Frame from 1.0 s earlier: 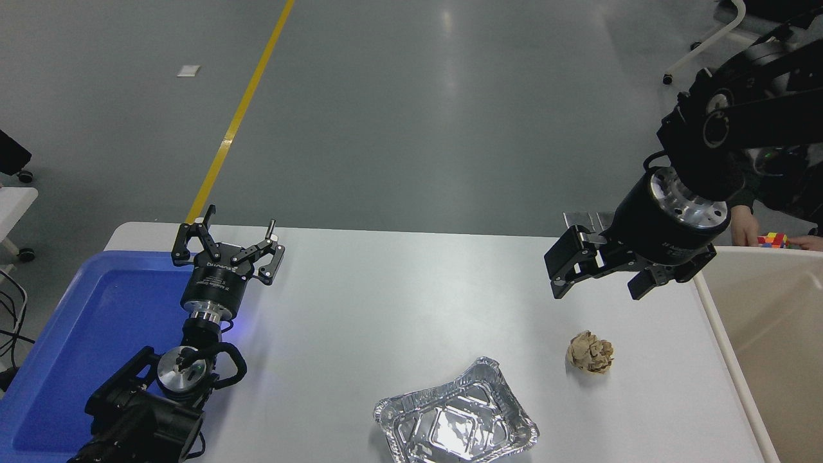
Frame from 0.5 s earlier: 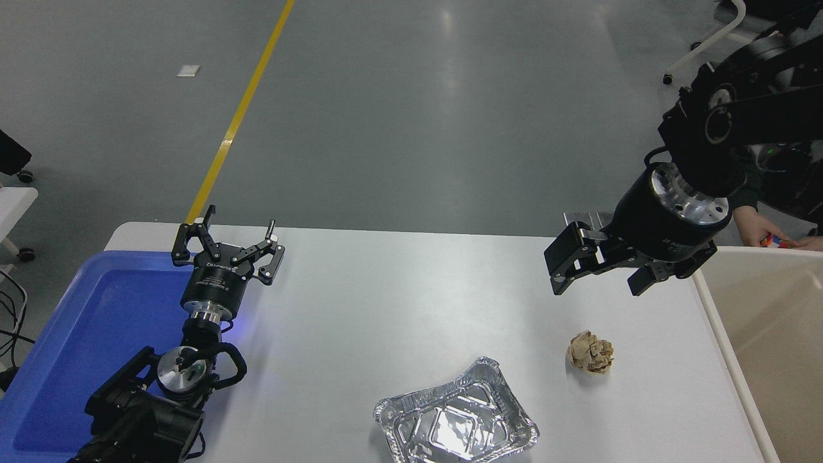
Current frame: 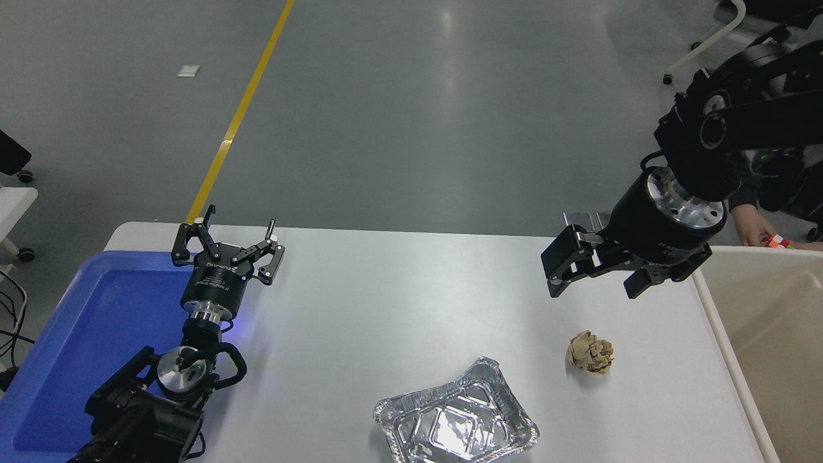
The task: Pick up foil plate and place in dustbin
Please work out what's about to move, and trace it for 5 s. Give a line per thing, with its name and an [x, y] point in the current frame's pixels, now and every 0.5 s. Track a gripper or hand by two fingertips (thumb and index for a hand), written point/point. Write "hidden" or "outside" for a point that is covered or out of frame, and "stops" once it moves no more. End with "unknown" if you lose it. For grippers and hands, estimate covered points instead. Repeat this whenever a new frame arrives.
foil plate: [457, 417] [457, 417] [457, 417] [457, 417] [457, 417] [457, 417] [459, 415] [470, 413] [469, 383] [501, 333] [583, 252]
robot's right gripper: [561, 292]/[632, 292] [551, 310]/[615, 313] [526, 363]/[583, 361] [496, 393]/[547, 385] [481, 399]/[530, 386] [486, 402]/[531, 388] [517, 409]/[543, 400] [526, 406]/[526, 406] [524, 403]/[524, 403] [567, 329]/[567, 329] [656, 272]/[656, 272]

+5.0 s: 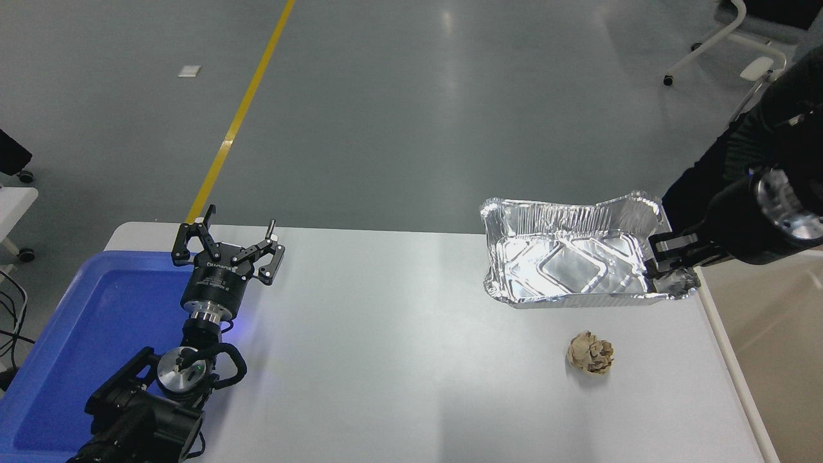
foil plate: [581, 253] [656, 182] [793, 125] [812, 239] [818, 320] [759, 371] hidden hidden hidden hidden hidden
left hand: outside [759, 238]/[751, 247] [764, 238]/[757, 247] [767, 238]/[750, 247] [772, 237]/[750, 247] stops
robot's right gripper: [654, 273]/[654, 273] [743, 198]/[743, 198] outside outside outside outside outside [806, 202]/outside [743, 148]/[799, 172] [615, 181]/[676, 178] [538, 277]/[600, 268]

